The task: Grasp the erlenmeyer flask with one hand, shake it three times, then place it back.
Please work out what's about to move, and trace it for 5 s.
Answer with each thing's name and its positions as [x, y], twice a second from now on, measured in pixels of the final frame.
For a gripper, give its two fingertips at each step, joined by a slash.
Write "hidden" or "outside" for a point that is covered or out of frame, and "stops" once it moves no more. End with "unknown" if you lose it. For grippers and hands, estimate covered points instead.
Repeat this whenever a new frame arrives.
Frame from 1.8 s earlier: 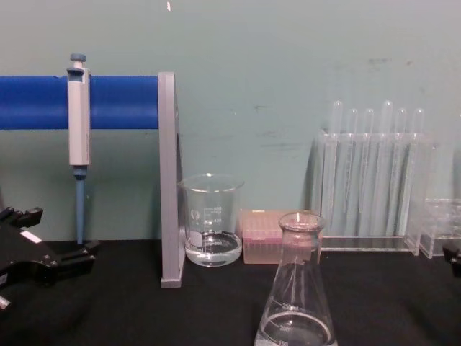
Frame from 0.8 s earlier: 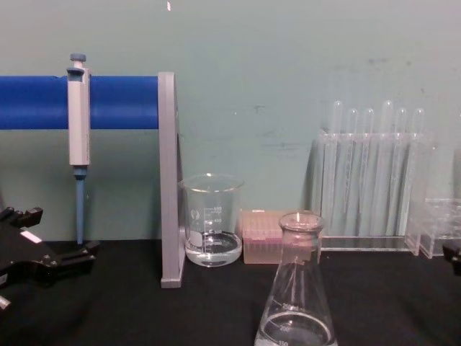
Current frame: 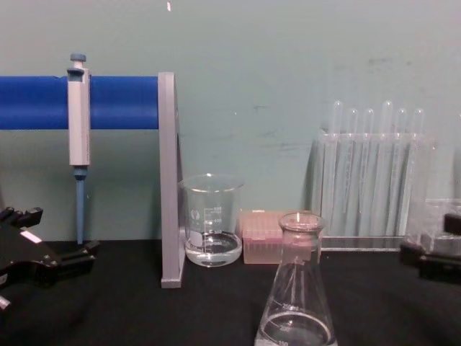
robot's right gripper: [413, 255]/[456, 226] [364, 280]/[399, 248] [335, 281]/[367, 252] [313, 275]/[345, 245] [297, 270]/[328, 240] [289, 268]/[319, 238] [288, 267]/[318, 239] [286, 266]/[316, 239] [281, 266]/[312, 239] stops

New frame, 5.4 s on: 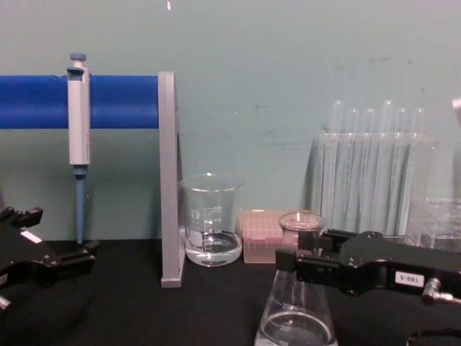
glass erlenmeyer flask: [297, 300] [297, 300] [296, 301] [310, 254] [342, 180] [373, 157] [346, 164] [265, 184] [243, 191] [336, 167] [425, 161]
robot's right gripper: [284, 262]/[306, 242] [289, 258]/[303, 246] [288, 257]/[302, 245] [303, 206]/[320, 198] [344, 125]/[365, 120] [378, 108]/[401, 105] [346, 116]/[368, 111] [250, 137]/[269, 128] [236, 140]/[255, 129] [328, 117]/[349, 110] [439, 111]/outside

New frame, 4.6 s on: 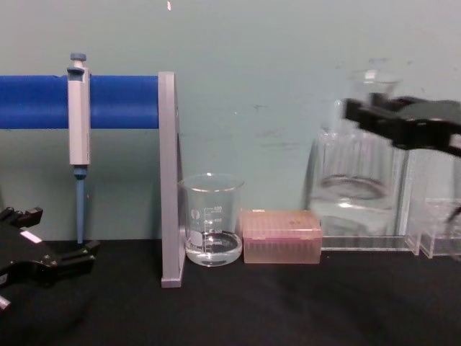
glass erlenmeyer flask: [358, 161] [442, 161] [361, 170] [279, 179] [277, 175] [375, 157] [352, 166] [330, 174] [308, 182] [305, 195] [303, 211]
robot's right gripper: [351, 114]/[373, 107] [441, 112]/outside [375, 119]/[398, 113] [273, 128]/[293, 119] [272, 125]/[292, 116] [376, 110]/[398, 103] [424, 114]/[448, 108] [352, 123]/[373, 117] [303, 133]/[323, 125] [299, 136]/[319, 128] [298, 163]/[315, 154]

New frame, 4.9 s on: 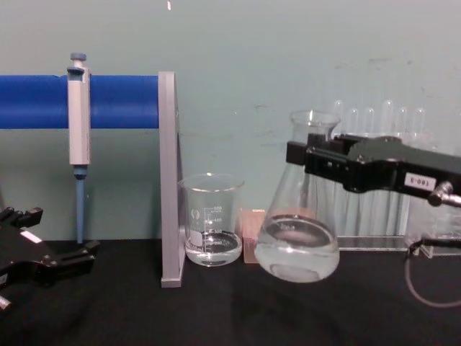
glass erlenmeyer flask: [303, 205] [303, 238] [304, 272] [304, 289] [305, 296] [304, 299] [303, 302] stops
robot's right gripper: [297, 156]/[315, 147] [298, 193]/[315, 183] [296, 230]/[311, 218] [294, 247]/[309, 233] [296, 253]/[310, 238] [296, 257]/[309, 243] [295, 261]/[309, 248] [295, 262]/[309, 249] [295, 261]/[309, 248] [288, 268]/[315, 242] [287, 270]/[318, 241]

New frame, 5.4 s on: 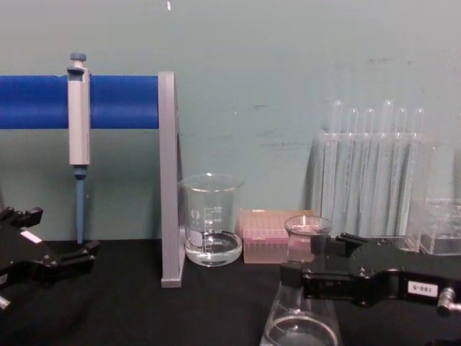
robot's right gripper: [289, 277]/[319, 247] [328, 297]/[355, 264] [390, 251]/[424, 231] [391, 207]/[440, 197] [383, 245]/[432, 234] [384, 259]/[434, 248] stops

